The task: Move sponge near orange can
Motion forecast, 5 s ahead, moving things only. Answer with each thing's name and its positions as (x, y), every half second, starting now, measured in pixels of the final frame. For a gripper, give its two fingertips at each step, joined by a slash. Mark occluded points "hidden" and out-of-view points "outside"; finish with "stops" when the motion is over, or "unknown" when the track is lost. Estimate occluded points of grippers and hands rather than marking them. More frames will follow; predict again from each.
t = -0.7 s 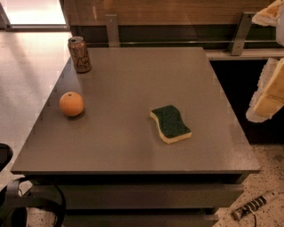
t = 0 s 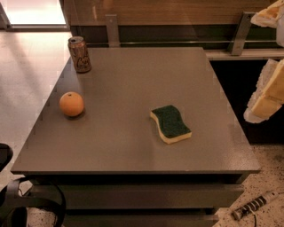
green and yellow sponge: (171, 124) (171, 124) (171, 124) (171, 124) (171, 124) (171, 124) (171, 124) (169, 125) (168, 126) (166, 125) (164, 124)
robot gripper with yellow padded fingers: (248, 118)/(253, 21) (238, 128)/(253, 40) (228, 137)/(253, 60) (219, 139)/(248, 67) (211, 141)/(243, 74) (193, 147)/(228, 86) (169, 154)/(209, 100) (161, 151)/(197, 105) (153, 148)/(185, 109) (148, 142)/(175, 113) (151, 136)/(173, 113)

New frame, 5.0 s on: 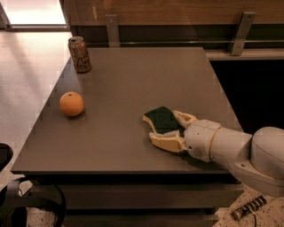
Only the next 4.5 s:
green and yellow sponge: (164, 124) (164, 123) (168, 100) (175, 65) (164, 49) (141, 47) (112, 55) (107, 58) (107, 62) (106, 62)
robot gripper with yellow padded fingers: (151, 136)/(173, 113) (151, 135)/(173, 113) (156, 111)/(178, 90) (163, 76)/(184, 55) (153, 60)/(173, 40) (132, 57)/(149, 39) (105, 63)/(120, 47) (99, 67)/(114, 50) (99, 69)/(114, 54) (98, 69)/(114, 54)

